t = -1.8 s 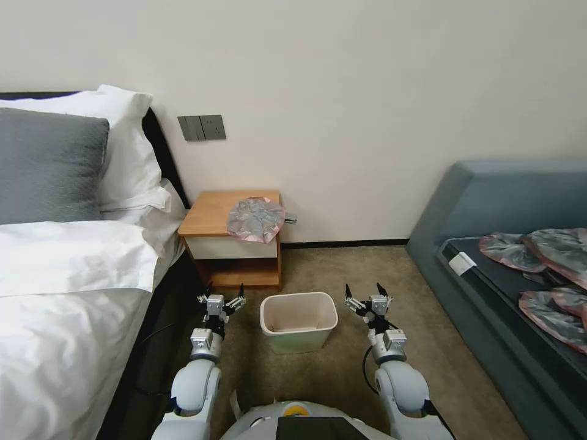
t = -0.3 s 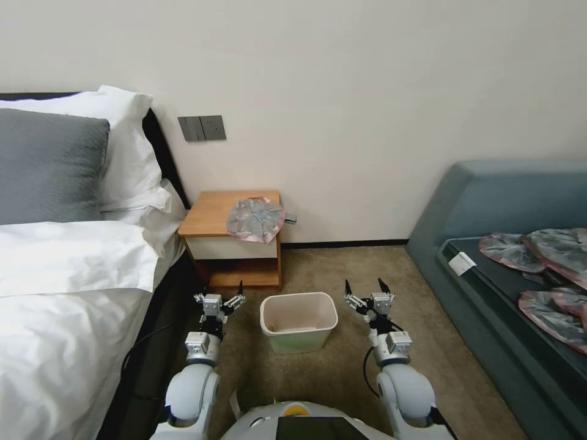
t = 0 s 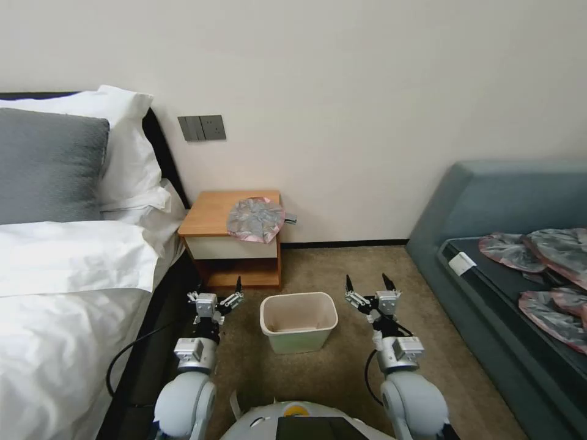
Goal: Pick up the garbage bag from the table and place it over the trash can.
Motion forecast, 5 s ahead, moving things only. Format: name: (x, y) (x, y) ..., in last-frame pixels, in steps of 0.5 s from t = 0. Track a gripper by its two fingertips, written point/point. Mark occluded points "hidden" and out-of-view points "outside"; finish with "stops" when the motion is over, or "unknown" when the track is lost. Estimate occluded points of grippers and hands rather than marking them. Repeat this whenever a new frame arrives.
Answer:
robot's left gripper: (206, 276)/(240, 277) (190, 270)/(231, 269) (180, 276)/(223, 273) (187, 275)/(228, 272) (187, 272)/(228, 269) (186, 272)/(227, 269) (180, 276)/(222, 271) (179, 278)/(220, 273) (183, 282)/(222, 275) stops
robot's right gripper: (382, 275)/(347, 276) (397, 269)/(355, 269) (394, 273)/(355, 271) (394, 257)/(360, 252) (389, 256)/(356, 250) (379, 253)/(351, 247) (349, 243)/(328, 235) (318, 237)/(311, 223) (306, 226)/(305, 207) (298, 229)/(295, 210) (289, 221)/(288, 211)

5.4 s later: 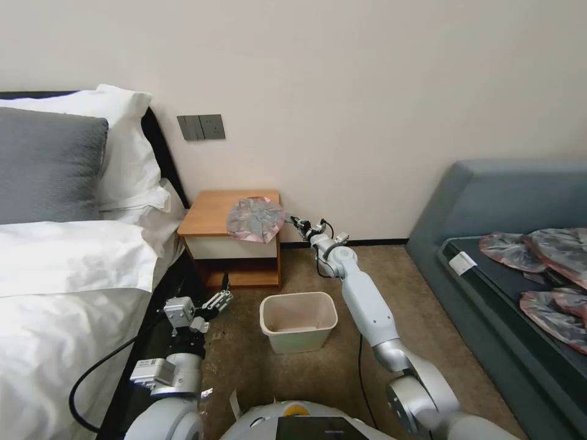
grey garbage bag with pink edge: (257, 219) (260, 229) (264, 261) (268, 292) (271, 318) (269, 323) (277, 319) stops
robot's left gripper: (188, 278)/(226, 272) (192, 278)/(230, 273) (193, 276)/(231, 272) (196, 267)/(233, 263) (196, 264)/(233, 259) (194, 261)/(231, 256) (199, 266)/(236, 262) (234, 288)/(267, 291) (259, 303)/(278, 304) (243, 307)/(265, 306) (249, 310)/(270, 309)
robot's right gripper: (291, 218)/(291, 216) (298, 224)/(298, 224) (297, 250)/(297, 250) (307, 282)/(307, 282) (308, 292)/(308, 292) (318, 309)/(311, 299) (334, 309)/(319, 287) (336, 307)/(320, 284) (336, 303)/(320, 281) stops

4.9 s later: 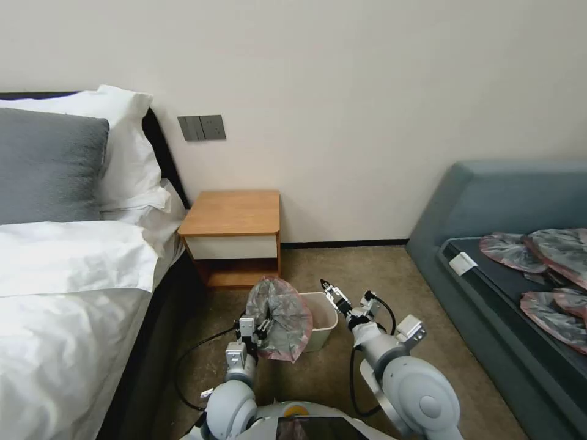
grey garbage bag with pink edge: (279, 319) (285, 316) (288, 315) (287, 313) (285, 312) (278, 307) (269, 289) (273, 288) stops
pale plastic trash can: (298, 322) (298, 322) (298, 322) (298, 322) (297, 320) (291, 309) (283, 290) (288, 289) (290, 287) (291, 287) (294, 285)
robot's left gripper: (248, 310)/(270, 309) (255, 310)/(275, 309) (255, 309)/(275, 307) (255, 310)/(274, 307) (261, 311)/(268, 309) (256, 298)/(258, 297) (244, 276)/(246, 276) (251, 273)/(253, 272) stops
robot's right gripper: (339, 302)/(322, 280) (341, 301)/(324, 280) (343, 300)/(327, 278) (344, 301)/(327, 280) (345, 300)/(327, 279) (334, 285)/(313, 270) (308, 290)/(283, 286) (314, 284)/(287, 284) (312, 277)/(285, 277) (307, 273)/(281, 274) (300, 272)/(286, 273)

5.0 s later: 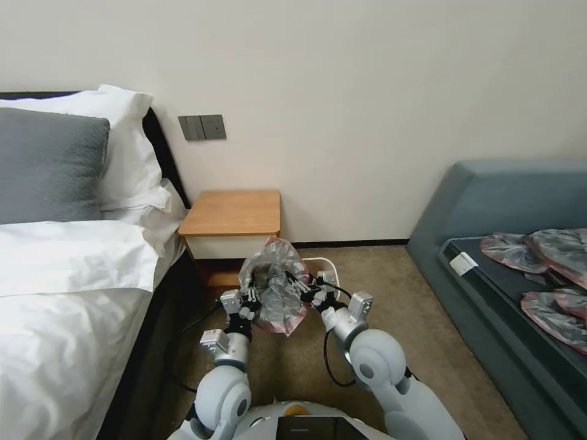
grey garbage bag with pink edge: (273, 285) (272, 287) (276, 291) (281, 284) (284, 281) (284, 280) (282, 280) (279, 283) (276, 274) stops
pale plastic trash can: (294, 285) (293, 285) (290, 286) (290, 285) (289, 283) (288, 279) (285, 277) (283, 279) (279, 272) stops
robot's left gripper: (251, 275)/(253, 274) (250, 277)/(252, 277) (249, 281)/(251, 280) (248, 278)/(250, 277) (247, 275)/(249, 274) (246, 271)/(248, 270) (243, 271)/(245, 270) stops
robot's right gripper: (300, 272)/(286, 273) (293, 271)/(293, 271) (296, 253)/(295, 253) (314, 240)/(314, 240) (321, 236)/(321, 236) (335, 250)/(323, 248) (345, 265)/(321, 261) (347, 273)/(321, 270) (359, 274)/(332, 270) (352, 261)/(327, 255) (317, 291)/(296, 283)

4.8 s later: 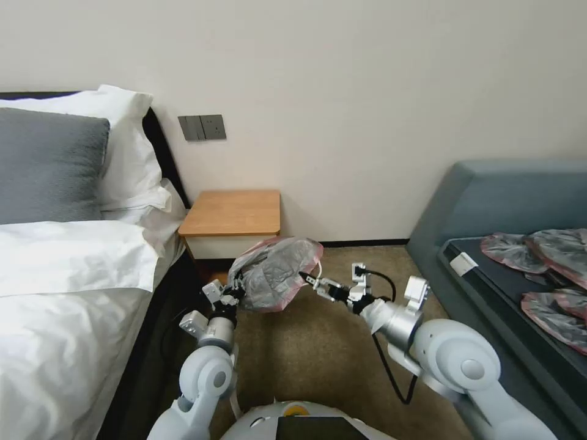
robot's right gripper: (322, 279)/(301, 273) (301, 294)/(281, 288) (291, 297)/(272, 291) (285, 295)/(276, 293) (280, 298)/(280, 298) (279, 317)/(279, 317) (294, 314)/(294, 314) (307, 318)/(301, 316) (334, 289)/(318, 283) (343, 235)/(316, 244) (339, 234)/(311, 245)

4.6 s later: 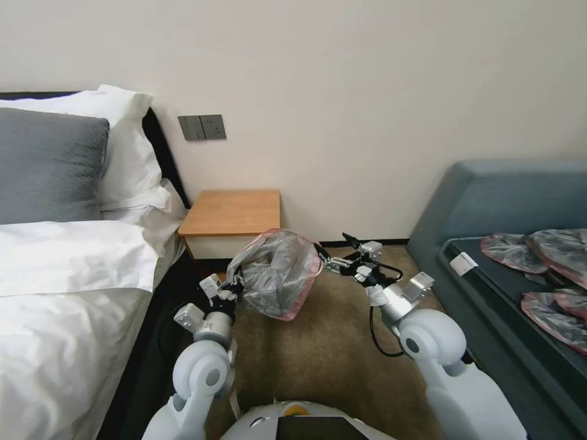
grey garbage bag with pink edge: (274, 273) (276, 273) (279, 272) (281, 271) (284, 269) (287, 268) (290, 263) (290, 263) (288, 264) (287, 265) (286, 270)
pale plastic trash can: (277, 269) (279, 268) (280, 267) (282, 267) (283, 268) (285, 267) (288, 265) (288, 265) (287, 266) stops
robot's left gripper: (238, 268)/(240, 266) (242, 267)/(244, 266) (242, 265)/(244, 264) (244, 265)/(246, 263) (246, 265)/(248, 264) (247, 262)/(249, 260) (252, 261)/(254, 260) (253, 261)/(255, 259) (252, 261)/(254, 259) (249, 264)/(250, 263) (247, 264)/(249, 263)
robot's right gripper: (343, 235)/(315, 245) (340, 234)/(312, 243) (330, 237)/(315, 242) (325, 239)/(323, 239) (328, 231)/(328, 231) (333, 241)/(333, 241) (334, 239)/(333, 239) (336, 242)/(336, 242) (340, 245)/(337, 246) (352, 243)/(336, 245) (359, 215)/(331, 221)

